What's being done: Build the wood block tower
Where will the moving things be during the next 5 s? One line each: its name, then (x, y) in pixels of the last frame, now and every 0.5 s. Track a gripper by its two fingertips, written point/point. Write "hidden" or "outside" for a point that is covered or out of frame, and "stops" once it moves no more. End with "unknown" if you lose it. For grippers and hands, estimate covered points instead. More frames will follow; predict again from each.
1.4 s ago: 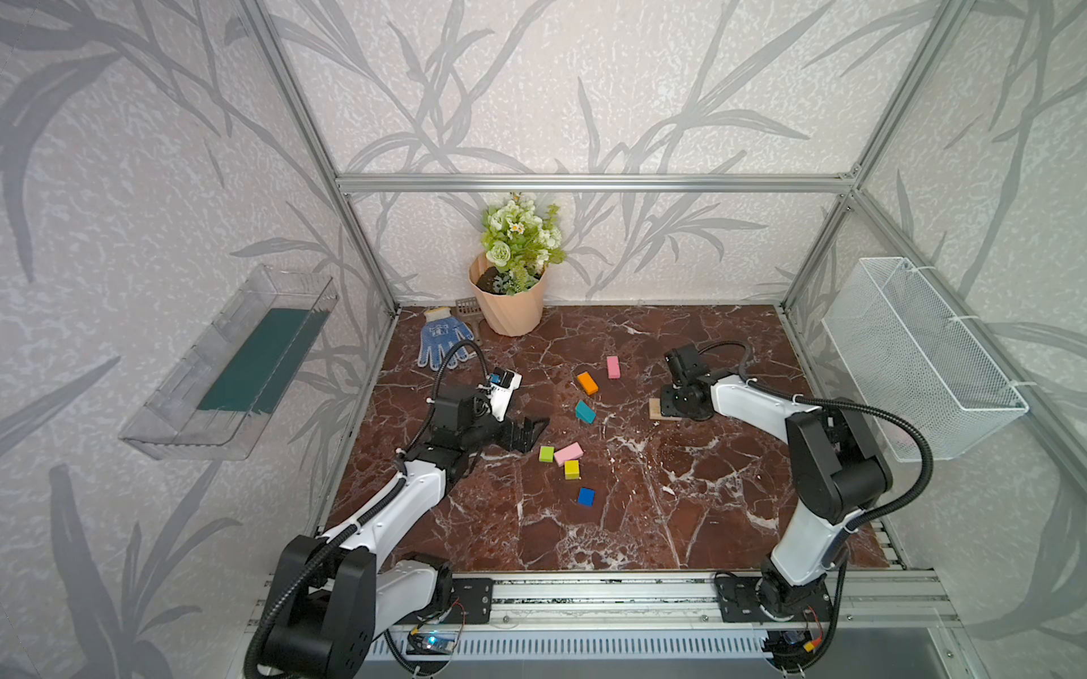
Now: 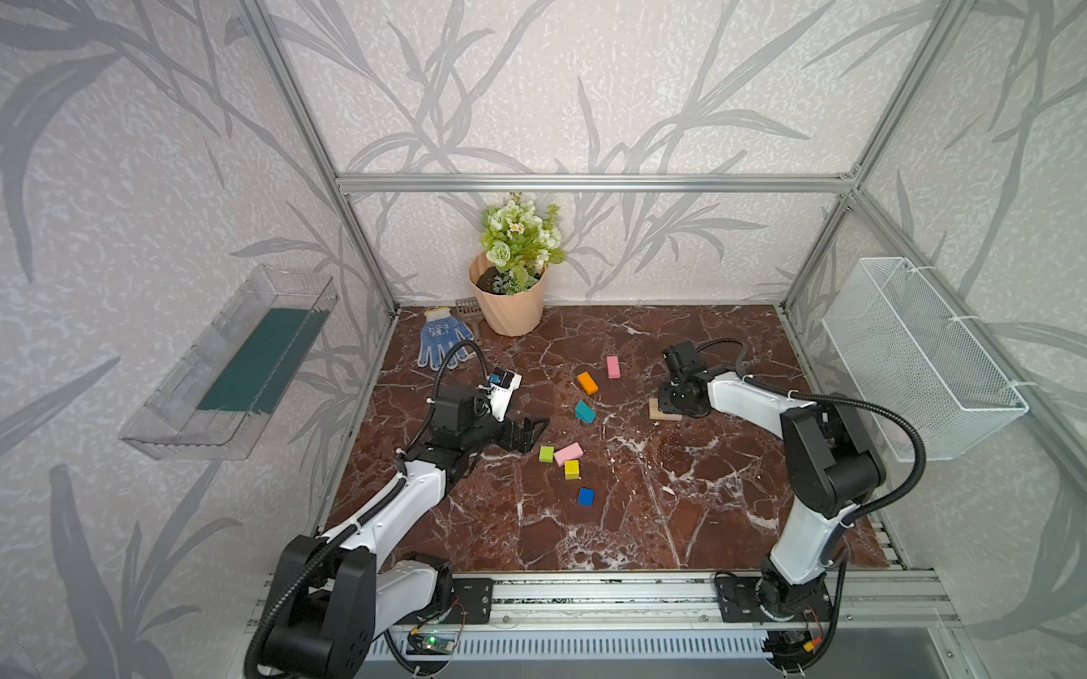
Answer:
robot's right gripper: (666, 403)/(677, 405) (666, 403)/(677, 405) (666, 404)/(677, 405) (664, 404)/(678, 405) (664, 405)/(680, 406) (663, 406)/(680, 407) (661, 406)/(680, 407) (660, 407)/(679, 406) (662, 397)/(683, 396) (637, 401)/(658, 399) (573, 442)/(590, 430)

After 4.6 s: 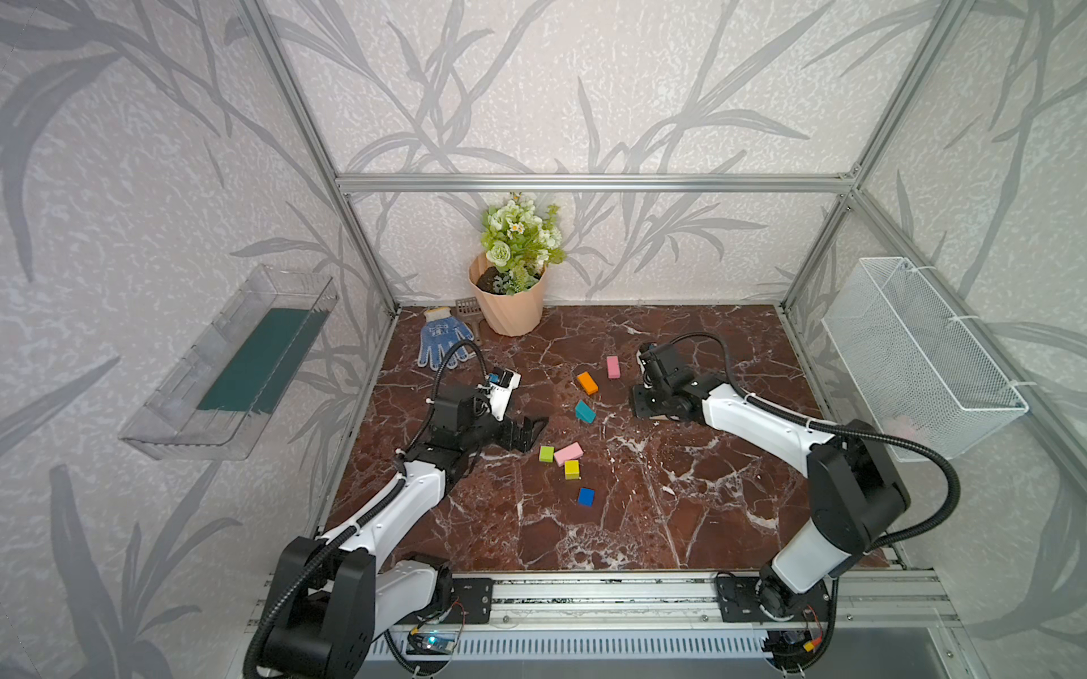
robot's right gripper: (630, 402)/(650, 399) (569, 447)/(586, 435) (554, 457)/(573, 443) (556, 448)/(577, 434) (585, 431)/(610, 422) (581, 434)/(611, 421) (576, 434)/(606, 419) (581, 445)/(604, 433) (590, 446)/(604, 438) (598, 444)/(609, 439) (626, 421)/(638, 418)

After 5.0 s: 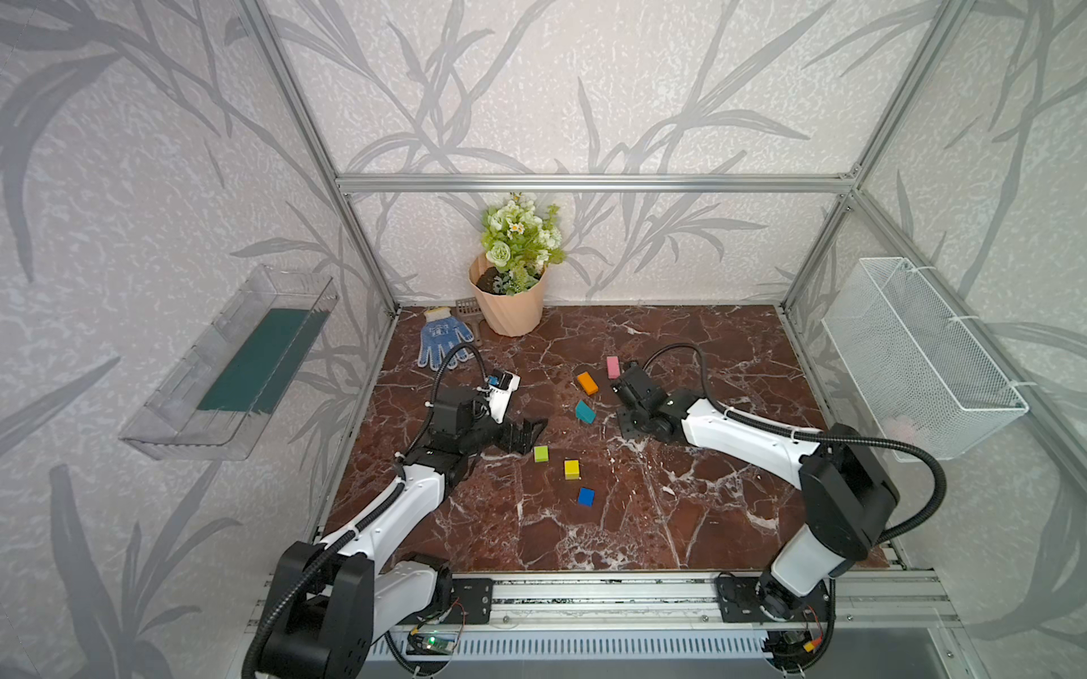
robot's right gripper: (629, 418)/(641, 416) (654, 405)/(666, 404) (648, 406)/(660, 406) (655, 404)/(667, 405) (651, 404)/(663, 404) (652, 403)/(664, 403) (651, 402)/(663, 402) (651, 400)/(663, 401) (651, 400)/(665, 401) (647, 400)/(670, 401) (648, 398)/(677, 400)

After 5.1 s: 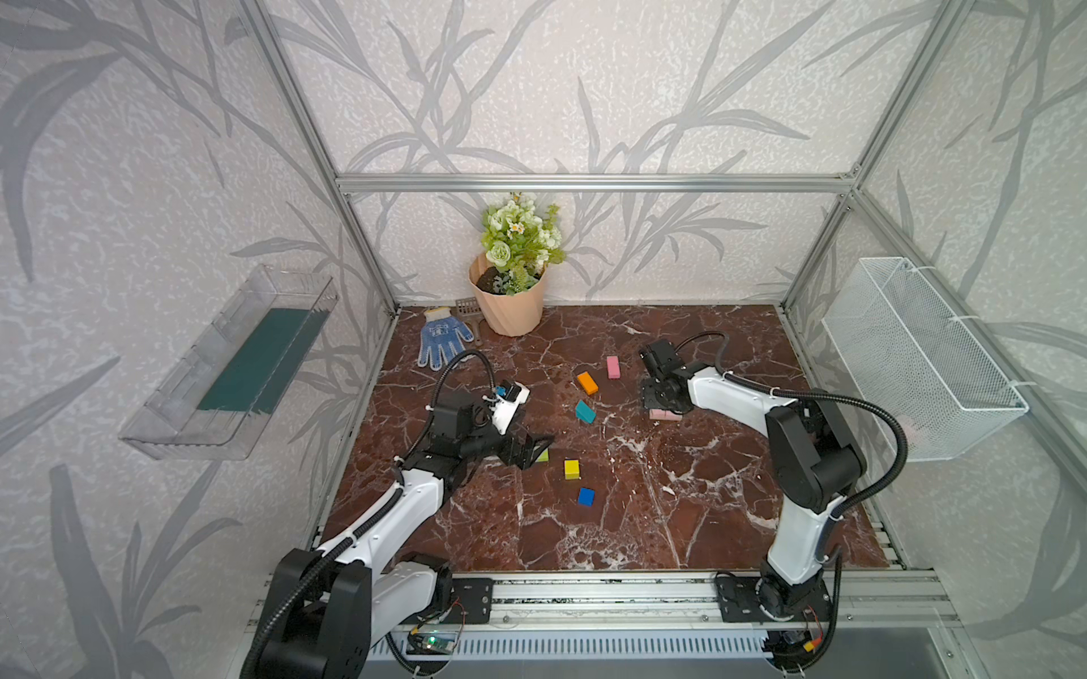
robot's left gripper: (530, 413)/(555, 439) (530, 413)/(555, 439) (530, 413)/(555, 439) (530, 413)/(555, 439) (530, 413)/(556, 440) (530, 413)/(556, 440) (530, 413)/(556, 440) (530, 413)/(556, 440) (523, 405)/(552, 429) (489, 392)/(527, 395) (564, 377)/(602, 386)
robot's right gripper: (649, 398)/(678, 400) (649, 399)/(678, 401) (647, 402)/(676, 404) (650, 401)/(678, 404) (652, 400)/(678, 403) (653, 402)/(678, 404) (654, 403)/(678, 404) (653, 402)/(681, 404) (655, 396)/(686, 398) (705, 398)/(732, 408) (701, 402)/(723, 411)

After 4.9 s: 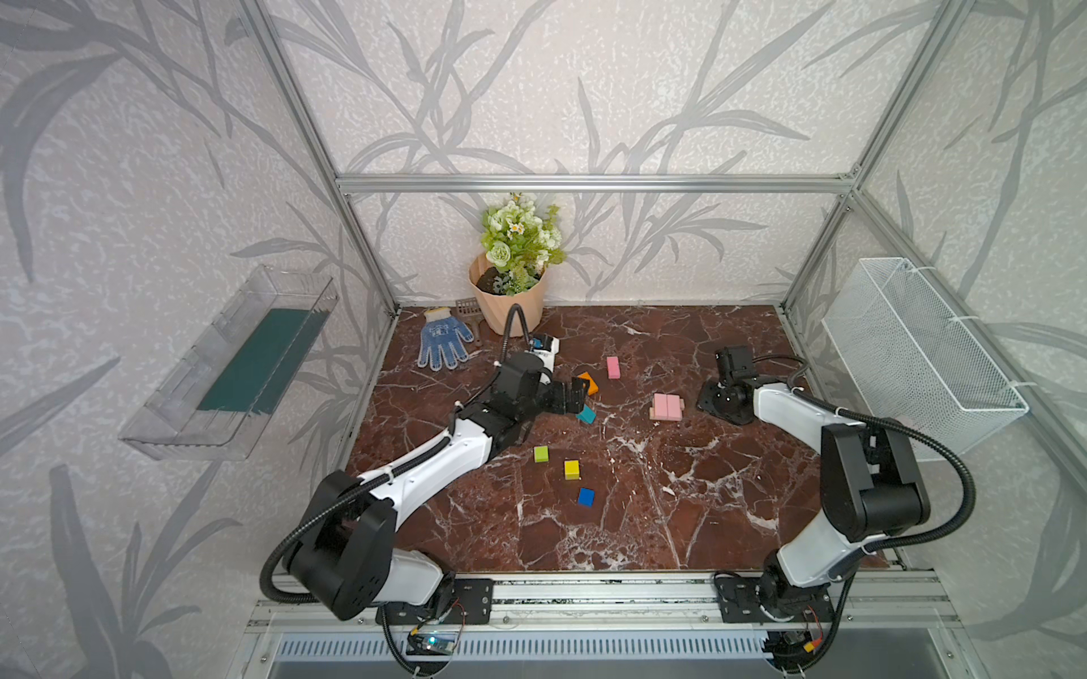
robot's left gripper: (554, 375)/(592, 381) (569, 379)/(603, 383) (626, 386)/(641, 388) (637, 390)/(648, 391) (640, 397)/(650, 398) (644, 397)/(652, 398) stops
robot's right gripper: (701, 402)/(723, 411) (699, 402)/(717, 410) (691, 402)/(703, 407) (686, 399)/(695, 403) stops

